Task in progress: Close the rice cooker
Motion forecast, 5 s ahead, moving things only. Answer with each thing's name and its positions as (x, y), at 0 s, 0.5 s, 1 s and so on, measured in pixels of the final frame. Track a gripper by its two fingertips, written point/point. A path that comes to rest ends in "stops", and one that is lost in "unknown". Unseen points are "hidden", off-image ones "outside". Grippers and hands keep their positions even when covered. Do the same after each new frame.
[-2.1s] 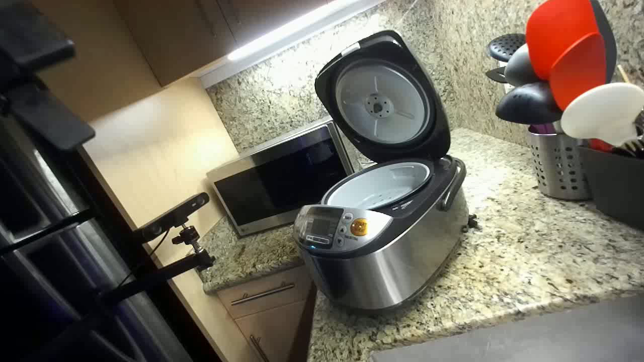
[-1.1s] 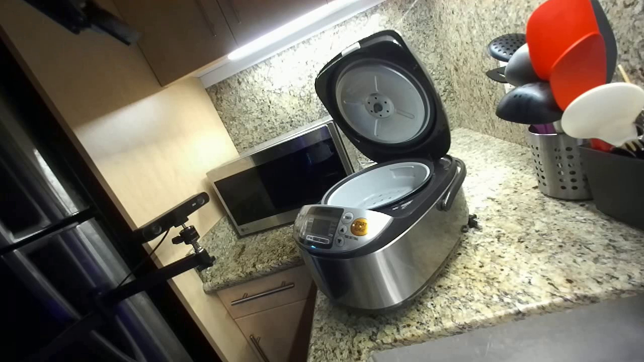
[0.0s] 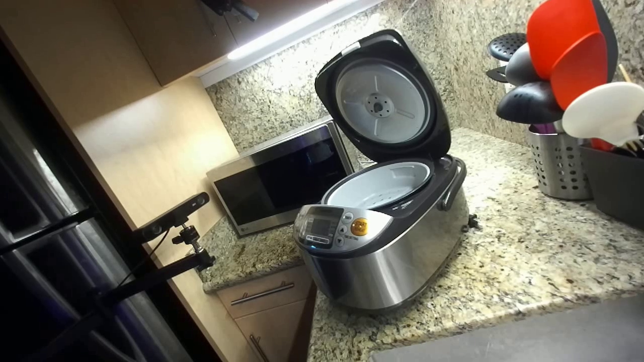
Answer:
silver rice cooker lid: (382, 98) (382, 98) (382, 98) (382, 98) (382, 98) (382, 98) (382, 98) (379, 104) (374, 122) (372, 143) (375, 160)
gripper: outside/(258, 16) outside/(258, 16) outside/(286, 23) outside/(312, 41) (347, 9)/(321, 44) (361, 9)/(335, 44) (369, 33)/(343, 67) (368, 25)/(344, 68) (358, 55)/(329, 96) (358, 93)/(325, 129) (367, 115)/(333, 148)

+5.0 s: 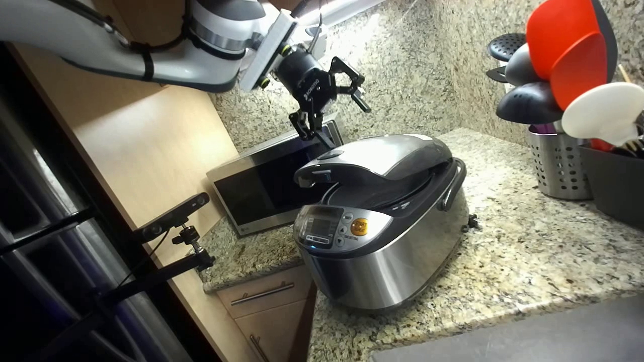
silver rice cooker lid: (375, 160) (374, 154) (375, 155) (377, 172) (379, 175) stops
gripper: (367, 115)/(333, 148) (376, 127)/(344, 156) (376, 130)/(344, 155) (378, 147)/(343, 165) (383, 154)/(347, 171) (384, 156)/(349, 173) (386, 155)/(351, 173) (387, 154)/(353, 173) (387, 155)/(355, 173) (382, 162)/(368, 171) (364, 150)/(364, 150)

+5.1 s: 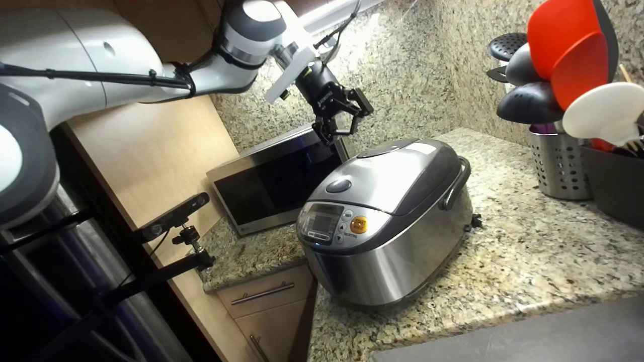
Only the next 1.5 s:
gripper: (359, 144)/(359, 144) (337, 113)/(337, 113) (341, 100)/(333, 108) (341, 100)/(333, 108)

